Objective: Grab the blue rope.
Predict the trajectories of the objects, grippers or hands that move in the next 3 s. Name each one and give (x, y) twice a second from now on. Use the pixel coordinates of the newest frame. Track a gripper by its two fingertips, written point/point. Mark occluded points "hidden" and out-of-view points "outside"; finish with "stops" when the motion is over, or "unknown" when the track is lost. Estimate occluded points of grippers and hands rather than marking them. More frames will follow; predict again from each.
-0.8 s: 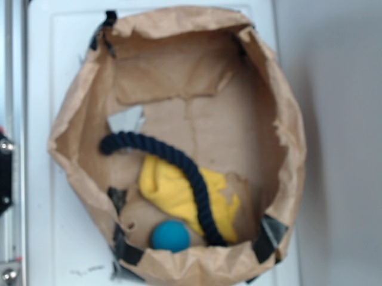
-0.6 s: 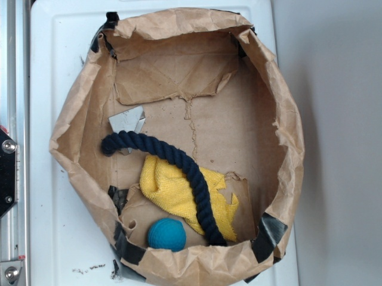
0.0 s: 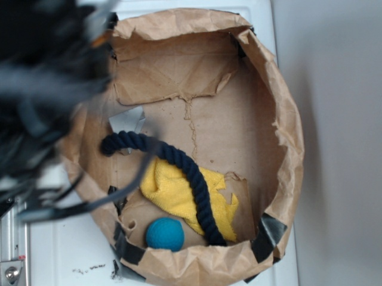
dark blue rope: (181, 163) (181, 163) (181, 163) (181, 163) (181, 163) (181, 157) (178, 153)
black robot gripper: outside (204, 98)/(239, 39) (170, 179)/(206, 122) (151, 174)/(187, 116) (153, 176)/(190, 116) (165, 163)/(182, 136) (162, 160)/(176, 138)

